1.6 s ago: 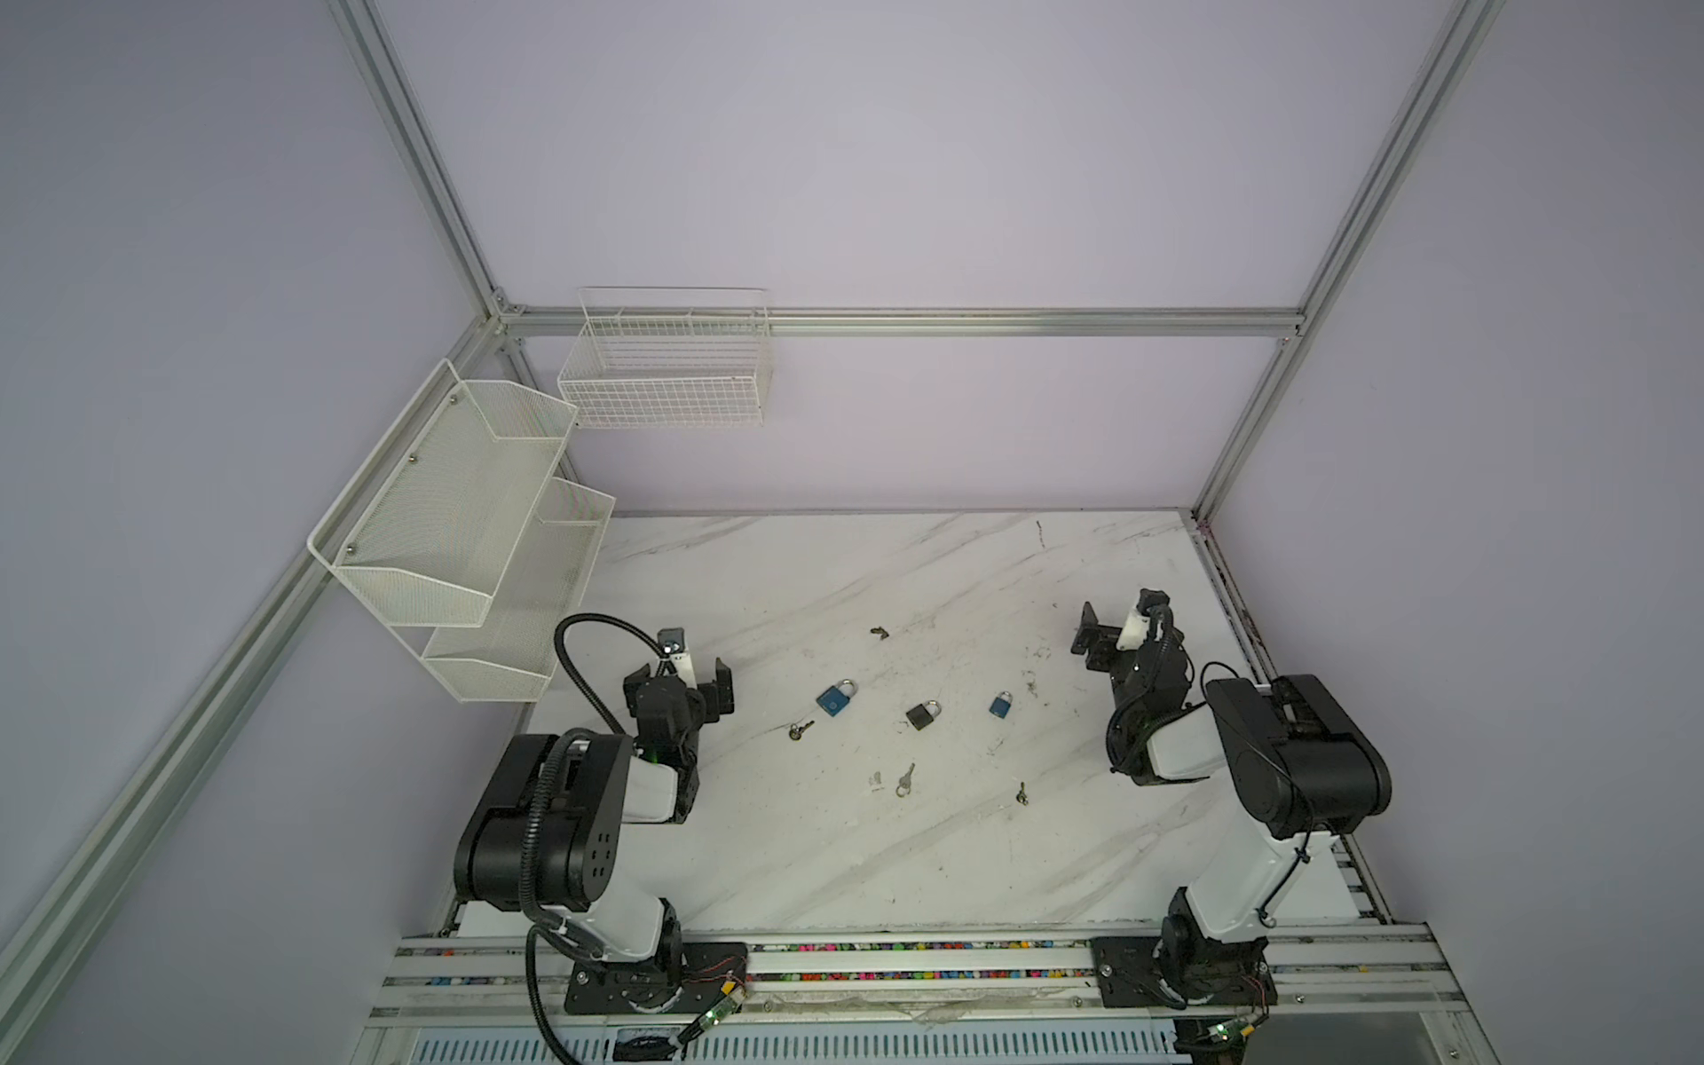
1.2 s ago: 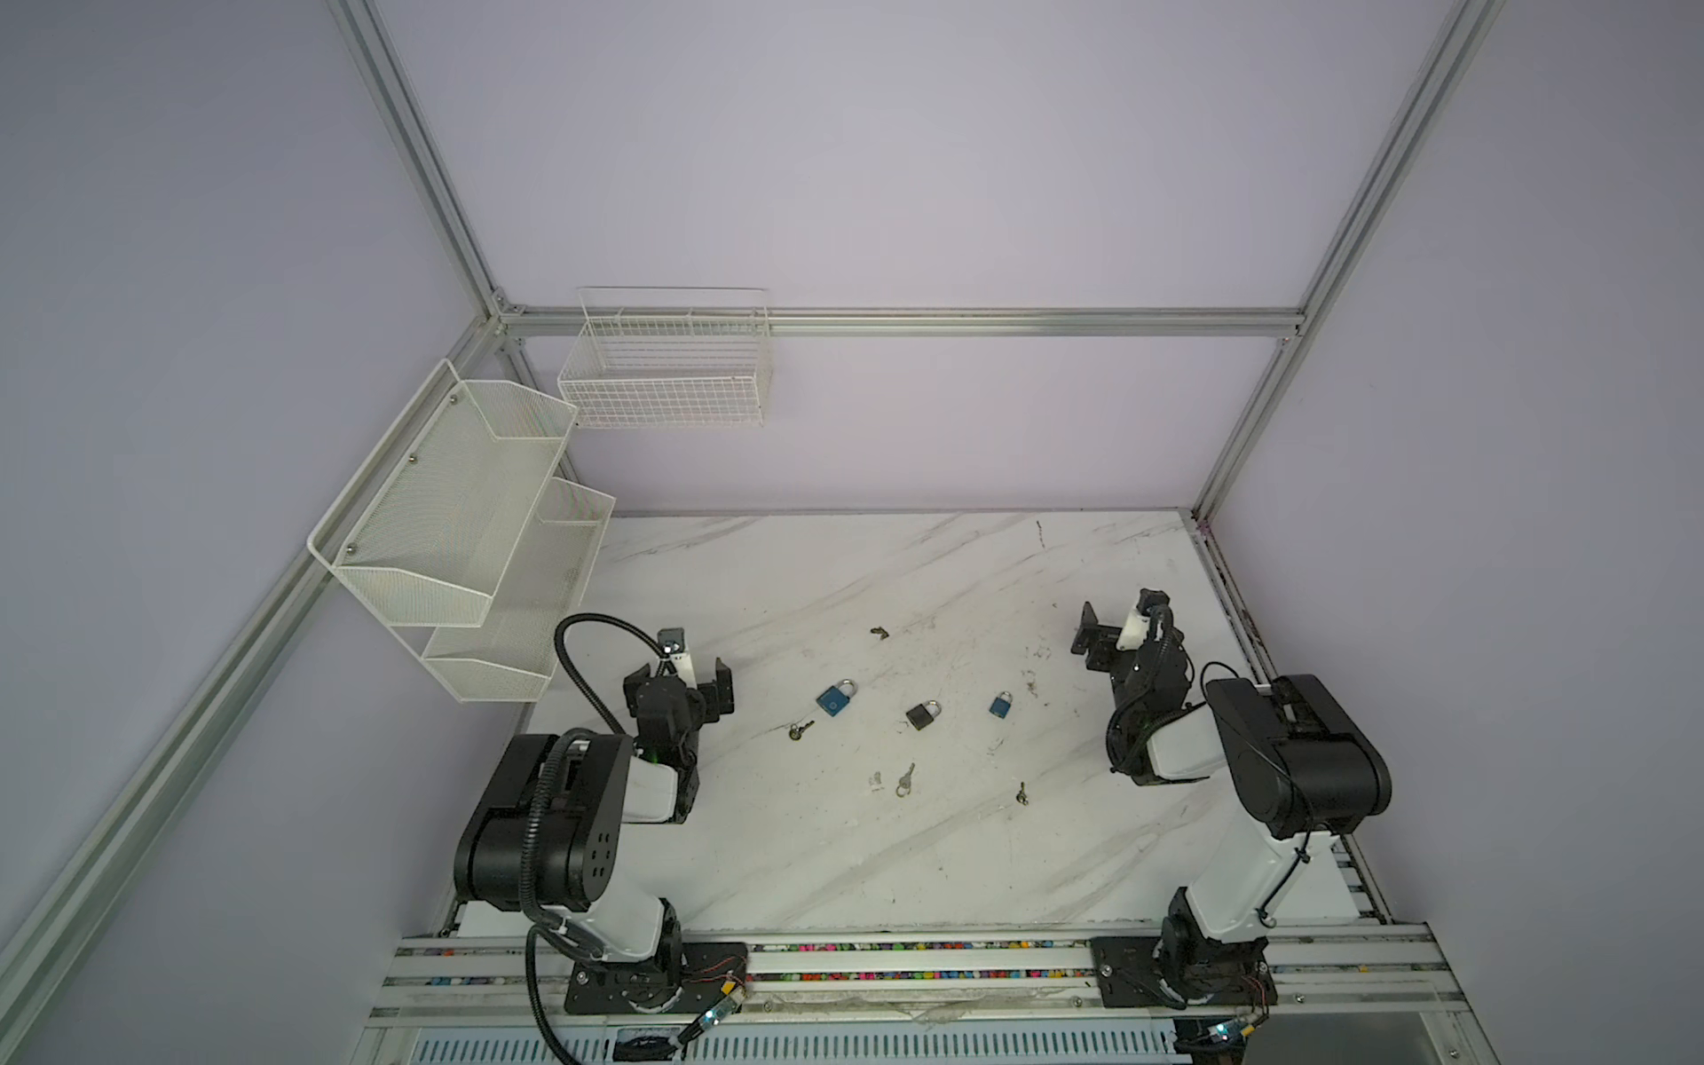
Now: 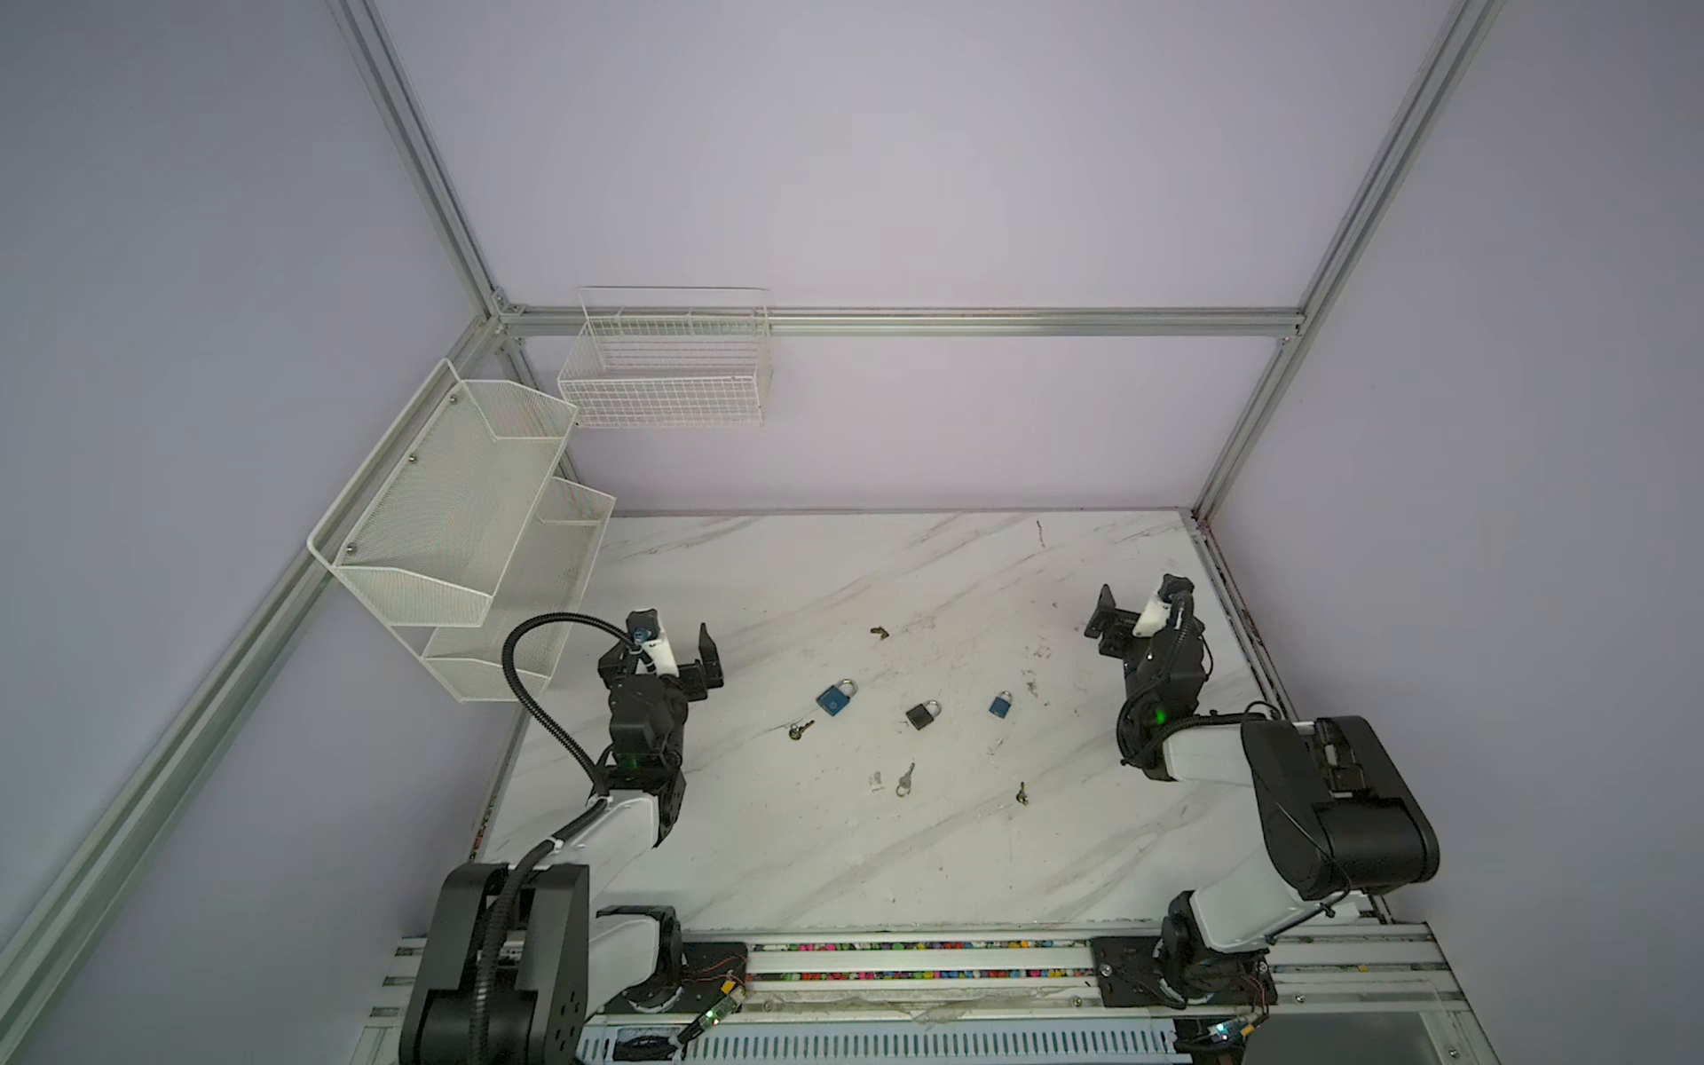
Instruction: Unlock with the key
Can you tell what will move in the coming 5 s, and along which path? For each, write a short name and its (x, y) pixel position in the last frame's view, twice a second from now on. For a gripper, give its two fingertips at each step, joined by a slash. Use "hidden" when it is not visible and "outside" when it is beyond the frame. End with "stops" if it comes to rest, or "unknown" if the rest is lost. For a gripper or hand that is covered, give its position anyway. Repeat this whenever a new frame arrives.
robot's left gripper: (632, 636)/(704, 628) (634, 665)/(695, 635) (656, 696)/(706, 658) (743, 707)/(795, 685) (807, 734)/(864, 724) (836, 749)/(897, 744) stops
robot's right gripper: (1105, 589)/(1170, 602) (1129, 565)/(1179, 600) (1077, 585)/(1122, 619) (1015, 637)/(1068, 660) (993, 709)/(1043, 723) (1005, 767)/(1043, 776) (1007, 791)/(1033, 795) (1011, 794)/(1030, 796) stops

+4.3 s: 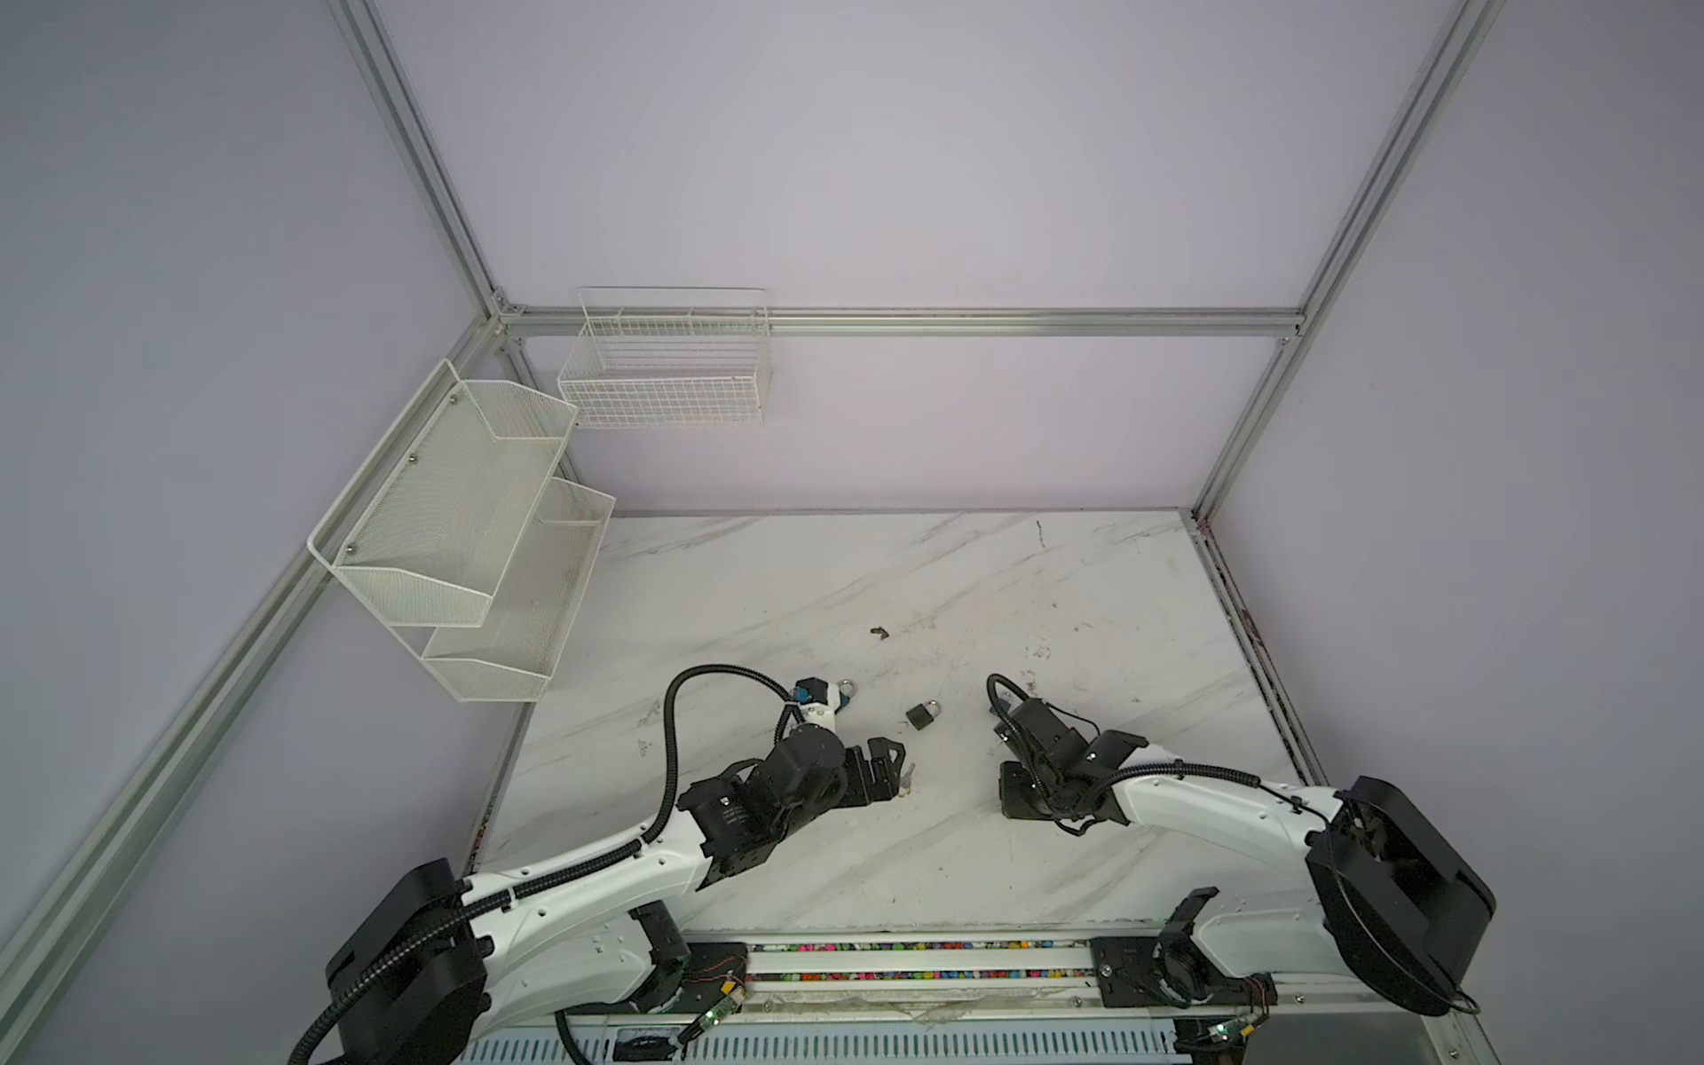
small black-headed key: hidden hidden hidden hidden hidden hidden (851, 689) (831, 676) (817, 674) stops
robot's left gripper: (842, 758)/(903, 750) (842, 755)/(902, 747) (841, 752)/(901, 743) (835, 735)/(891, 723) (794, 737)/(851, 723) (819, 708)/(849, 684) (832, 674)/(841, 645) (846, 679)/(842, 632) (833, 672)/(819, 629) stops
robot's right gripper: (1012, 797)/(1023, 797) (1007, 792)/(1019, 793) (1007, 793)/(1012, 793) (986, 770)/(989, 769) (922, 737)/(924, 735) (880, 714)/(882, 712) (853, 698)/(854, 695) (836, 689)/(838, 686) (817, 686)/(819, 683) (823, 680)/(824, 677) (809, 685)/(811, 682)

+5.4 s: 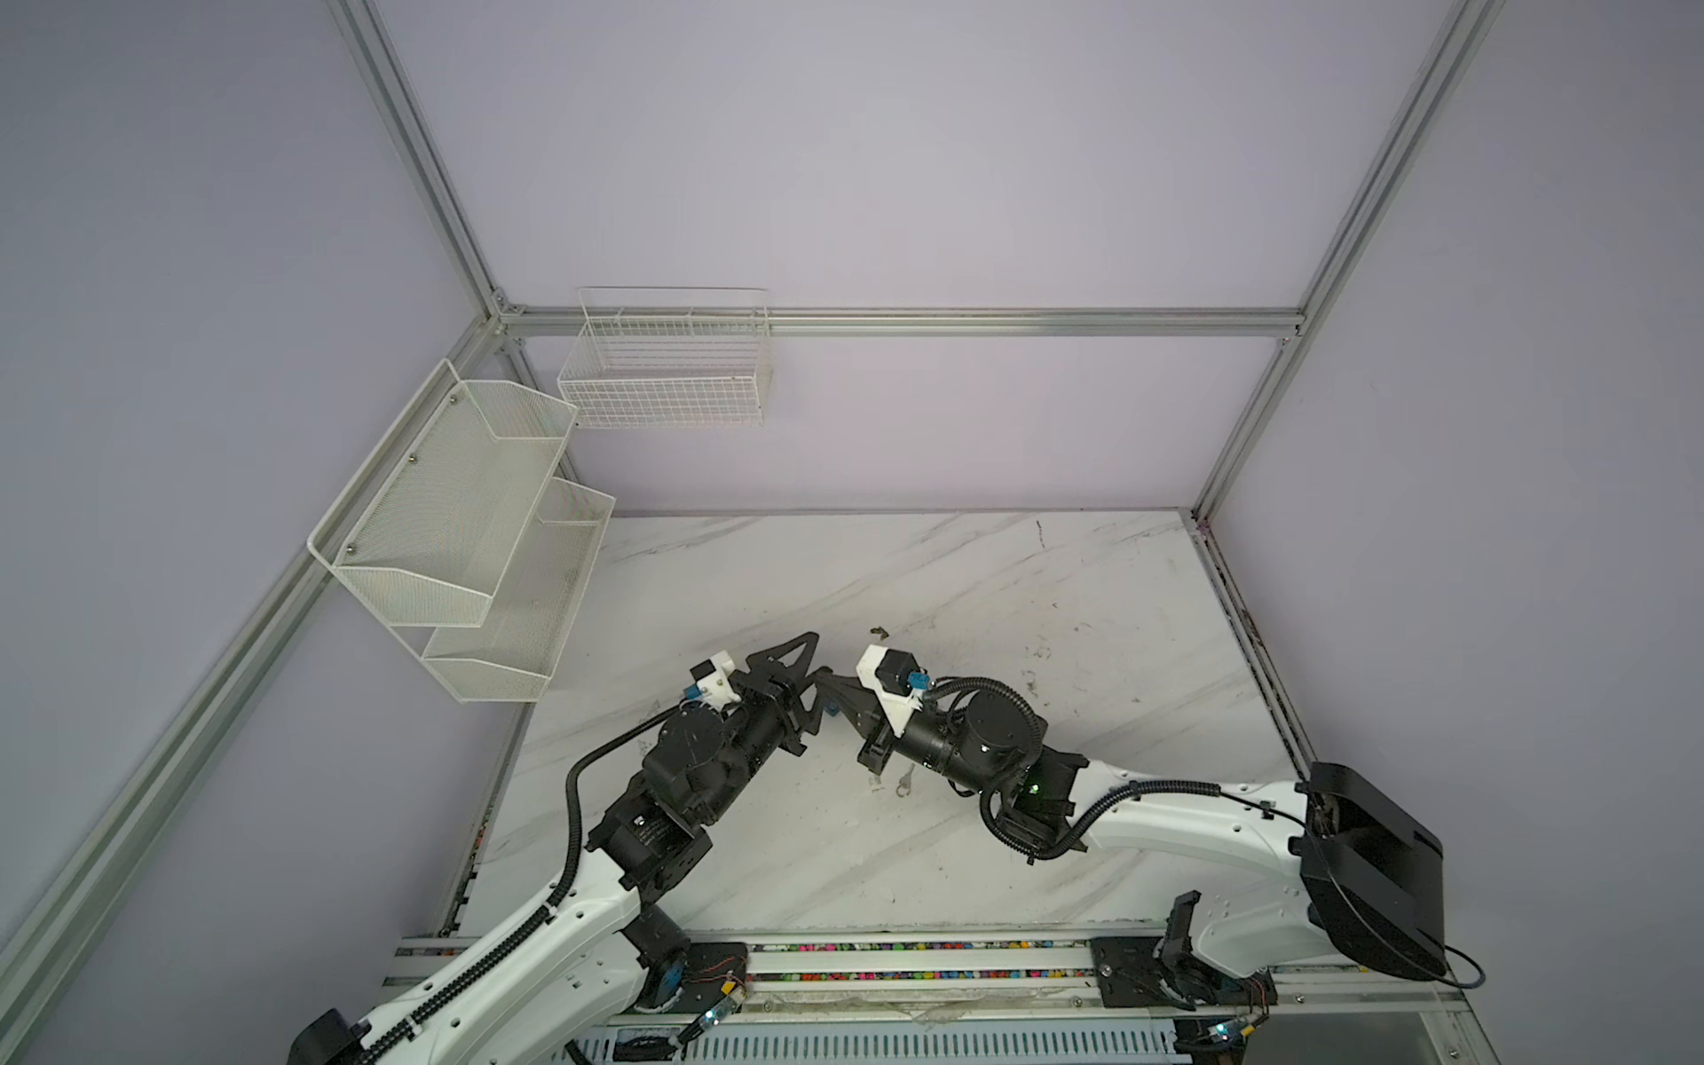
small black-headed key: (812, 671) (817, 671) (820, 671) (847, 663) (873, 656) (892, 649) (883, 644) stops
robot's left gripper: (828, 667)/(816, 635) (822, 656)/(817, 643) (819, 648)/(818, 646) (813, 646)/(813, 644) (836, 604)/(837, 604) (886, 603)/(888, 603) (895, 600)/(896, 600) stops
robot's right gripper: (815, 686)/(817, 683) (819, 684)/(821, 681) (819, 683)/(821, 681) (825, 693)/(840, 668) (867, 677)/(887, 650) (895, 655)/(898, 648) stops

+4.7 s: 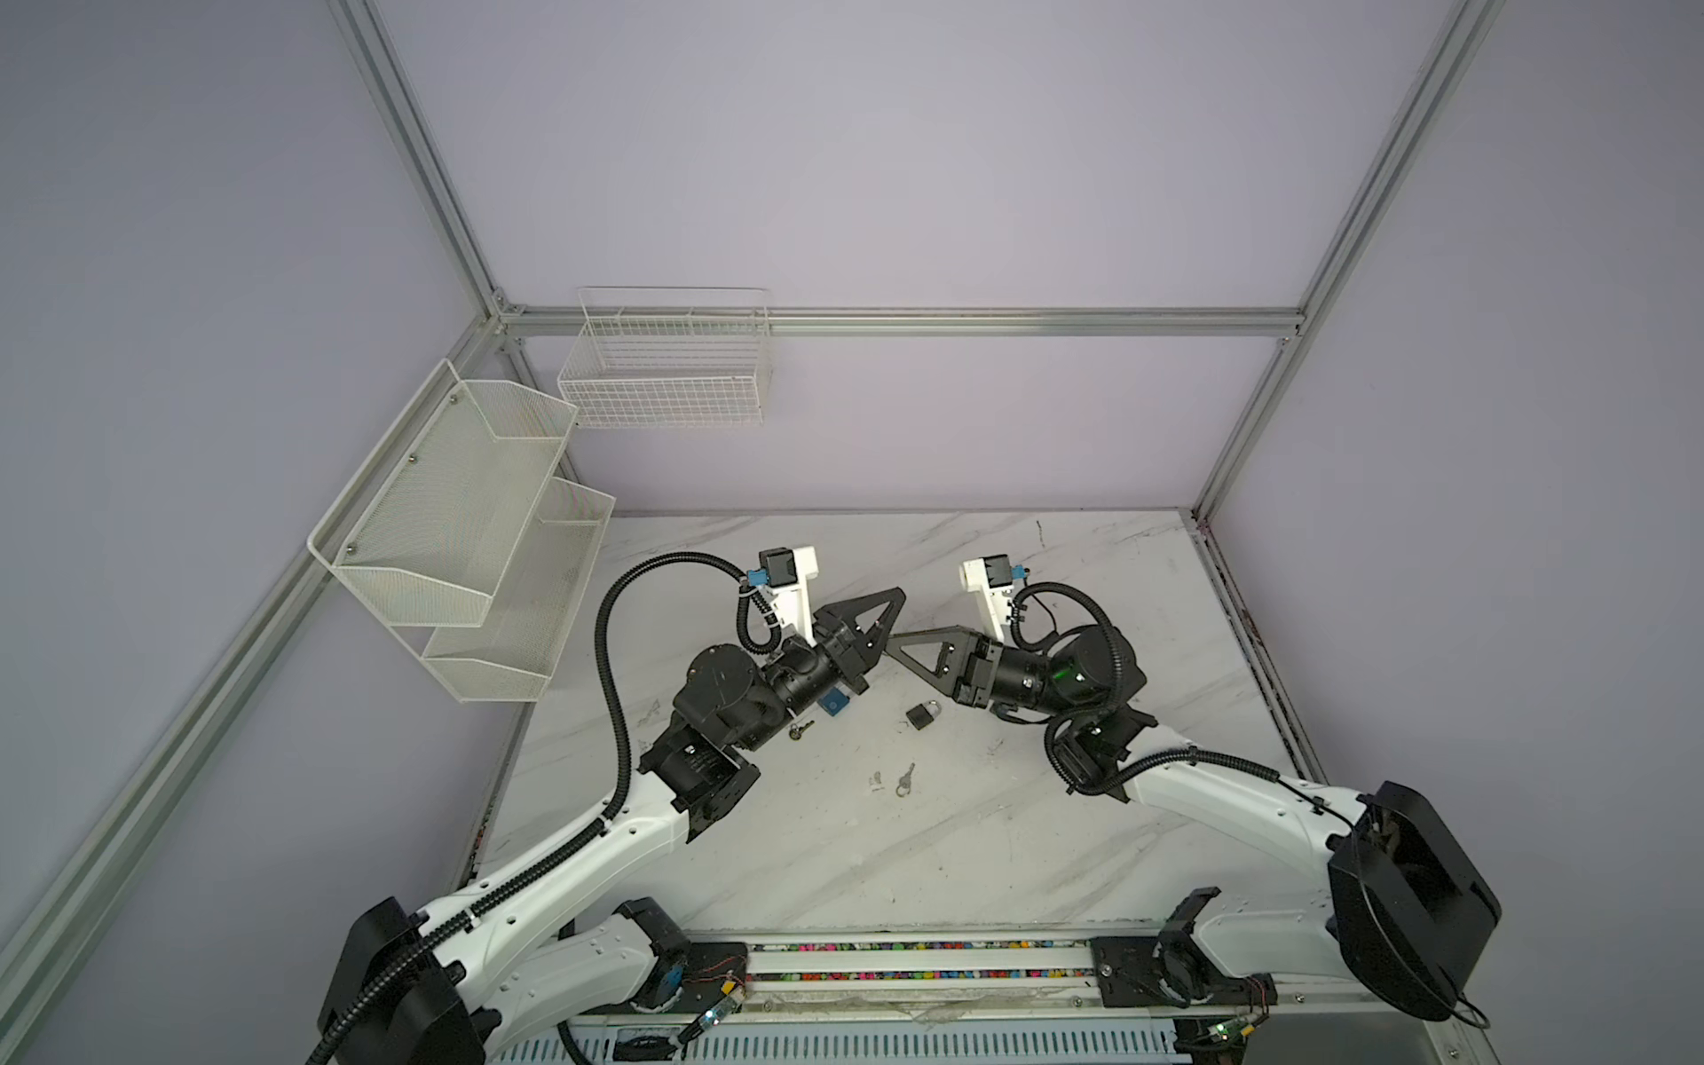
small black-headed key: (884, 636) (886, 634) (936, 632) (994, 633) (1045, 641) (1060, 647) (1063, 649) (1066, 650) (1062, 652) (1042, 649) (1023, 646)
robot's left gripper: (901, 594)/(903, 594) (898, 591)/(903, 593) (865, 584)/(892, 590) (898, 628)/(937, 626) (967, 661)/(1007, 666) (991, 690)/(1024, 703) (992, 693)/(1019, 706) (989, 697)/(1012, 709) (994, 701)/(1013, 710) (993, 700)/(1006, 706) (976, 648)/(992, 651)
robot's right gripper: (888, 644)/(887, 643) (888, 641)/(888, 641) (924, 634)/(924, 634) (1001, 639)/(1003, 640) (1049, 649)/(1051, 651) (1059, 655)/(1061, 657) (1060, 658)/(1062, 660) (1061, 658)/(1063, 659) (1061, 660)/(1063, 661) (1066, 656)/(1068, 657) (1067, 647)/(1069, 648)

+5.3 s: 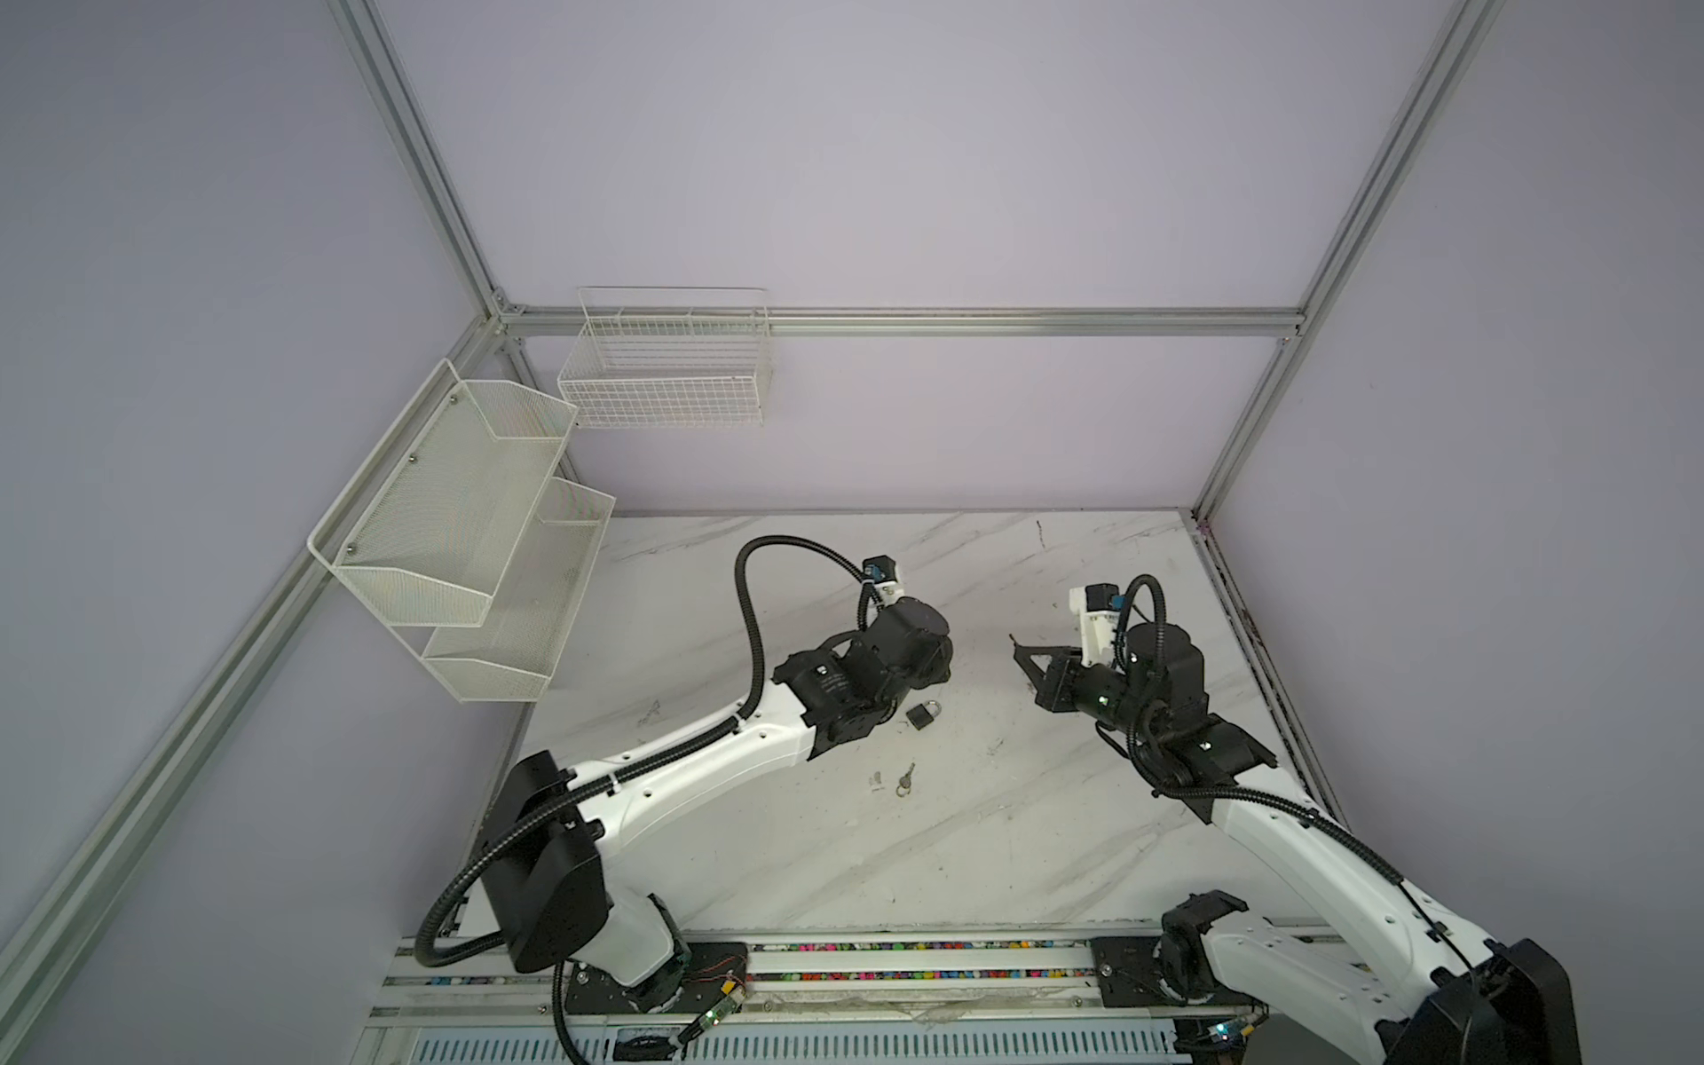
small black-headed key: (1012, 644) (943, 678) (873, 711) (876, 680) stops
robot's left gripper: (917, 635)/(933, 633) (862, 644)/(875, 637) (853, 649)/(864, 641) stops
robot's right gripper: (1020, 652)/(1023, 652) (942, 683)/(944, 682) (875, 719)/(877, 718) (879, 692)/(882, 691) stops

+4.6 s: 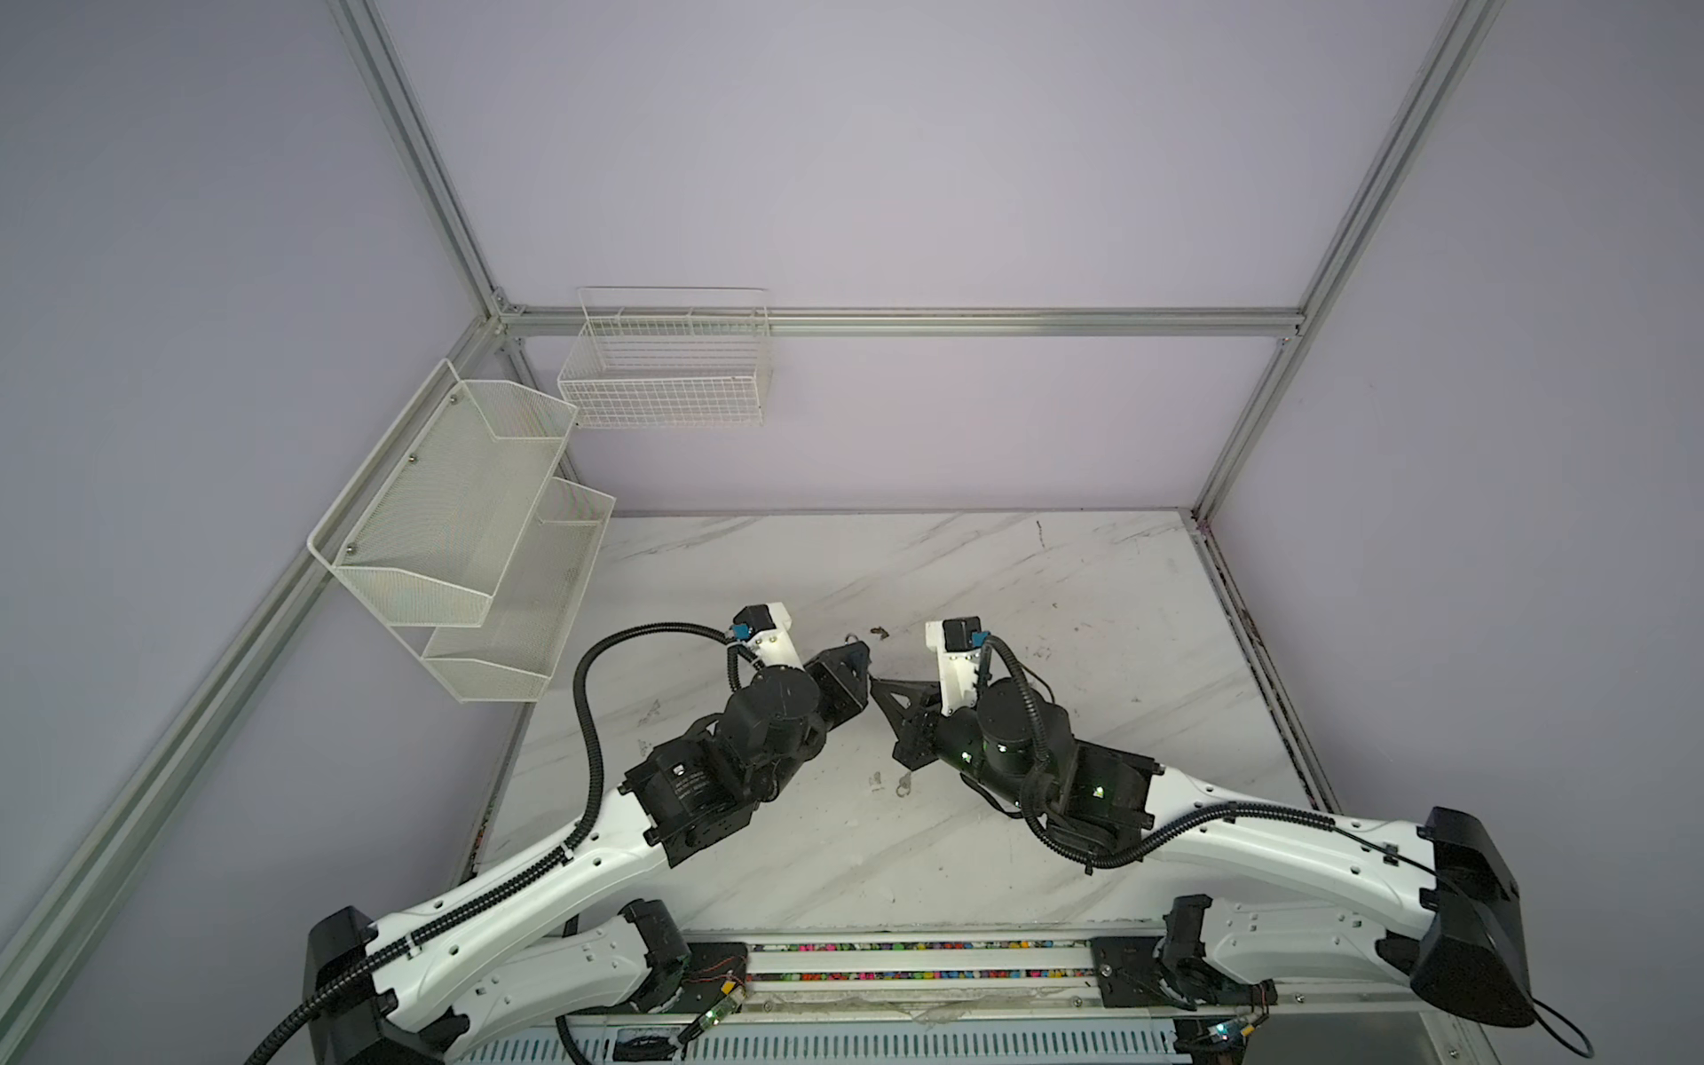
robot's right gripper: (874, 686)/(877, 686) (875, 686)/(878, 685) (876, 687)/(879, 687) (877, 685)/(880, 684) (878, 680)/(881, 679) (881, 669)/(883, 667) (864, 666)/(867, 665) (878, 659)/(881, 657) (859, 656)/(862, 655) (855, 649)/(857, 648) (843, 649)/(845, 648)

